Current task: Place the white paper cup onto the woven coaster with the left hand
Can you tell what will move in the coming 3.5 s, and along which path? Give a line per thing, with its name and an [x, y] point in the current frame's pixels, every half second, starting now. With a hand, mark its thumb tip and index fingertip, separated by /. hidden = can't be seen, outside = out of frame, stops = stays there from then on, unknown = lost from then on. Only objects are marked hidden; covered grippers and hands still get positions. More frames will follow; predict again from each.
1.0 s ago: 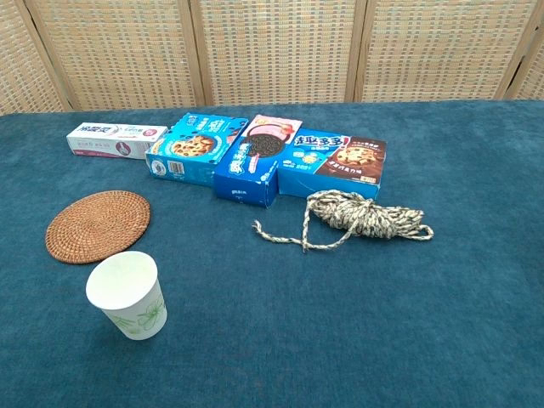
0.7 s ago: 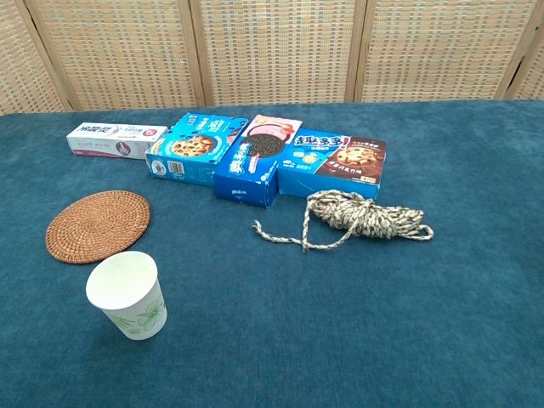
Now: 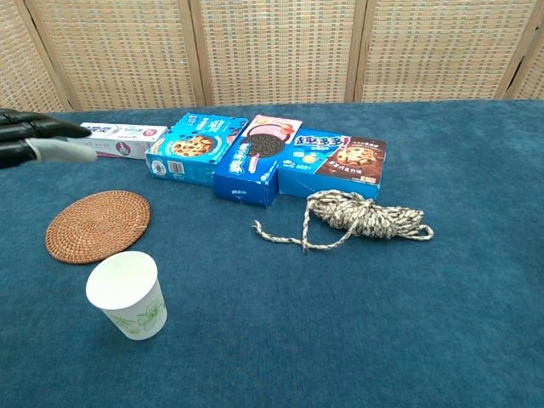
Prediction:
white paper cup: [129, 296] [130, 295] [134, 293] [122, 260] [65, 200] [79, 192] [86, 195] [88, 196]
left robot hand: [0, 251]/[95, 156] [66, 309]/[163, 226] [109, 311]/[179, 253] [116, 278]/[170, 230] [63, 210]/[102, 167] [78, 201]/[111, 159] [72, 205]/[122, 142] outside

